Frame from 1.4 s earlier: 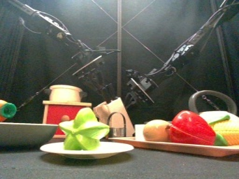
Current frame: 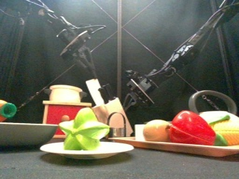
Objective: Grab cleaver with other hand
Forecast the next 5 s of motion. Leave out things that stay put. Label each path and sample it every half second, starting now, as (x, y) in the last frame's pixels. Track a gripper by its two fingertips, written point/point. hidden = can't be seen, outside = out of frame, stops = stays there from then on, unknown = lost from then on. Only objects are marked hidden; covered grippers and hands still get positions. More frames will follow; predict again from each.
cleaver with black handle: (95, 89) (96, 76) (96, 64) (97, 52) (94, 48) (94, 39) (96, 39) (98, 43) (98, 42) stops
robot's left gripper: (91, 66)/(96, 63) (73, 55)/(77, 51) (78, 42)/(79, 37) (81, 32)/(78, 24) (74, 29)/(68, 21) (74, 23)/(67, 13) (75, 23)/(68, 13) (73, 26)/(67, 17) (73, 26)/(67, 16) (73, 26)/(67, 17) (72, 28)/(66, 19)
robot's right gripper: (119, 109)/(120, 111) (119, 109)/(120, 111) (120, 103)/(122, 104) (132, 67)/(133, 70) (139, 40)/(139, 45) (141, 25)/(140, 35) (135, 26)/(137, 48) (134, 18)/(134, 46) (120, 32)/(122, 57) (118, 38)/(120, 53) (121, 44)/(121, 46)

